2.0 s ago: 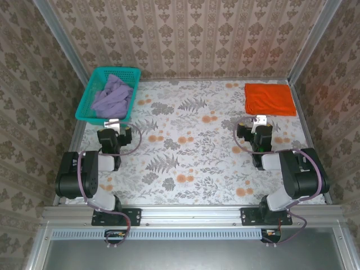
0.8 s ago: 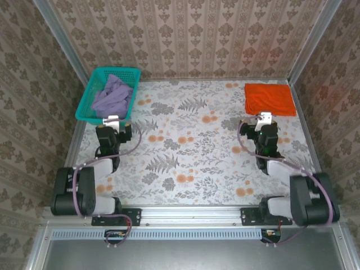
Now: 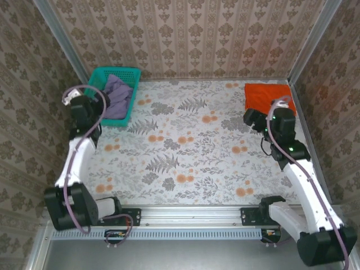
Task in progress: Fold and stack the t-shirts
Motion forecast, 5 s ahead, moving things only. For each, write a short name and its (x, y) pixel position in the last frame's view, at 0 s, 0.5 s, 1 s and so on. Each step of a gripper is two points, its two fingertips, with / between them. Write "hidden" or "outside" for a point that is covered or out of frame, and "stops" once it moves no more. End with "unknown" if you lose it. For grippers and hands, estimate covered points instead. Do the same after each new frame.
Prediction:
purple t-shirt: (113, 99) (113, 99) (114, 100) (107, 97) (103, 89) (118, 86) (157, 107) (192, 127) stops
teal plastic basket: (109, 96) (109, 96) (109, 96) (102, 94) (98, 94) stops
robot's left gripper: (84, 109)/(100, 95) (104, 101)/(117, 88) (114, 108)/(119, 102) (102, 103)/(102, 103) (98, 89)/(98, 89) (103, 25)/(104, 25) (157, 38)/(165, 35) (146, 123)/(161, 113) (156, 157)/(170, 152) (165, 173)/(178, 172) (165, 175)/(173, 176)
robot's right gripper: (249, 112)/(264, 118) (203, 152)/(218, 152) (200, 149)/(217, 151) (197, 143)/(214, 145) (197, 142)/(213, 143) (203, 136)/(219, 137) (216, 118)/(235, 119) (222, 137)/(239, 143) (234, 152)/(243, 157) (238, 154)/(244, 158) (238, 149)/(242, 153)

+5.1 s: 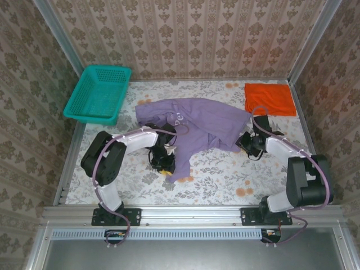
robot's left gripper: (168, 175)/(171, 175) (164, 154)/(165, 154) (152, 163)/(168, 170) (147, 147)/(159, 141) (155, 132)/(161, 129) (142, 118)/(142, 118) (134, 94)/(136, 94) (135, 123)/(147, 121) (148, 159)/(157, 153) (159, 159)/(169, 154) (163, 166)/(167, 163)
robot's right gripper: (238, 145)/(243, 149) (238, 149)/(241, 151) (240, 148)/(240, 148) (243, 145)/(243, 146) (244, 146)/(244, 146) (255, 145)/(255, 145) (262, 149)/(262, 149) (262, 151)/(262, 152) (259, 153)/(259, 153) stops

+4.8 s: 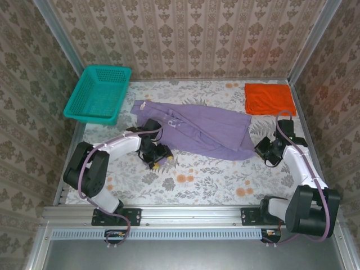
purple t-shirt: (193, 130) (193, 130) (194, 131) (194, 132) (195, 132) (195, 132) (195, 132) (189, 133) (186, 134) (185, 135) (185, 137)
robot's left gripper: (159, 165)/(169, 159) (162, 166)/(164, 165) (158, 162)/(163, 160) (180, 157)/(180, 157) (174, 168)/(188, 166) (150, 155)/(156, 149) (155, 147)/(161, 143) (144, 141)/(144, 141) (121, 133)/(124, 132) (124, 157)/(130, 154) (129, 174)/(133, 170)
robot's right gripper: (257, 153)/(257, 153) (257, 152)/(257, 152) (256, 152)/(256, 152) (256, 149)/(256, 150) (256, 150)/(256, 150) (255, 149)/(256, 149) (255, 149)/(256, 149) (256, 149)/(256, 149) (258, 155)/(258, 156) (256, 161)/(256, 161) (255, 160)/(255, 160)

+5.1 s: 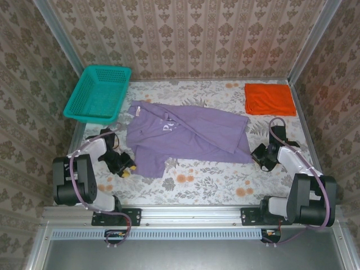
purple t-shirt: (185, 137) (185, 137) (185, 137) (185, 137) (185, 137) (185, 136) (186, 130) (187, 124) (187, 107) (143, 102) (151, 126)
robot's left gripper: (129, 174)/(134, 170) (123, 168)/(127, 164) (127, 170)/(131, 166) (129, 171)/(132, 168) (129, 171)/(132, 168) (131, 170)/(131, 170) (124, 134)/(124, 134) (121, 160)/(121, 160) (131, 60)/(131, 60) (111, 68)/(111, 68) (136, 152)/(136, 152)
robot's right gripper: (255, 160)/(255, 160) (254, 161)/(254, 162) (254, 162)/(254, 162) (254, 162)/(254, 162) (254, 162)/(254, 162) (254, 162)/(254, 162) (257, 150)/(257, 150) (256, 158)/(256, 158) (270, 63)/(270, 63) (270, 88)/(271, 89) (222, 127)/(231, 132)

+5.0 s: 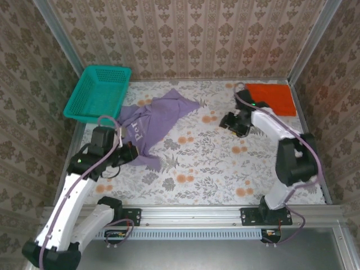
purple t-shirt: (151, 126) (148, 131) (149, 132) (153, 137) (165, 143) (180, 149) (180, 149) (181, 149) (183, 149) (188, 147) (196, 136)
robot's left gripper: (137, 151)/(137, 151) (125, 176)/(125, 176) (124, 175)/(124, 175) (124, 170)/(124, 170) (128, 165)/(128, 165) (127, 164)/(127, 164) (126, 164)/(126, 164) (127, 164)/(127, 164) (127, 162)/(127, 162) (127, 149)/(127, 149) (131, 136)/(131, 136)
robot's right gripper: (223, 127)/(232, 132) (176, 98)/(189, 103) (181, 104)/(181, 104) (195, 119)/(195, 119) (228, 136)/(229, 136) (239, 157)/(250, 164) (239, 142)/(243, 146) (233, 148)/(235, 149) (238, 135)/(238, 136) (243, 118)/(243, 118) (249, 121)/(250, 121)

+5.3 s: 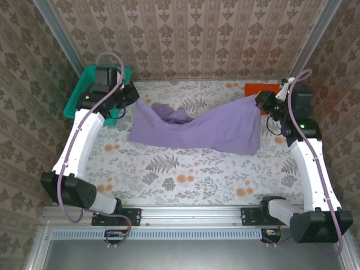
purple t-shirt: (201, 128) (197, 131) (194, 125) (191, 117) (188, 123) (185, 131) (183, 136) (182, 128) stops
robot's left gripper: (136, 95)/(136, 95) (136, 97)/(136, 97) (115, 28)/(115, 28) (128, 154)/(128, 154) (120, 123)/(133, 119) (151, 117)/(158, 114) (151, 108)/(157, 105) (146, 101)/(158, 95) (122, 158)/(135, 150) (120, 176)/(129, 169) (127, 179)/(132, 175)
robot's right gripper: (258, 96)/(258, 96) (251, 102)/(251, 103) (283, 23)/(284, 23) (245, 155)/(245, 156) (249, 143)/(258, 151) (223, 123)/(231, 127) (217, 107)/(225, 111) (214, 87)/(226, 92) (235, 78)/(251, 83) (229, 153)/(240, 158) (215, 158)/(224, 163)

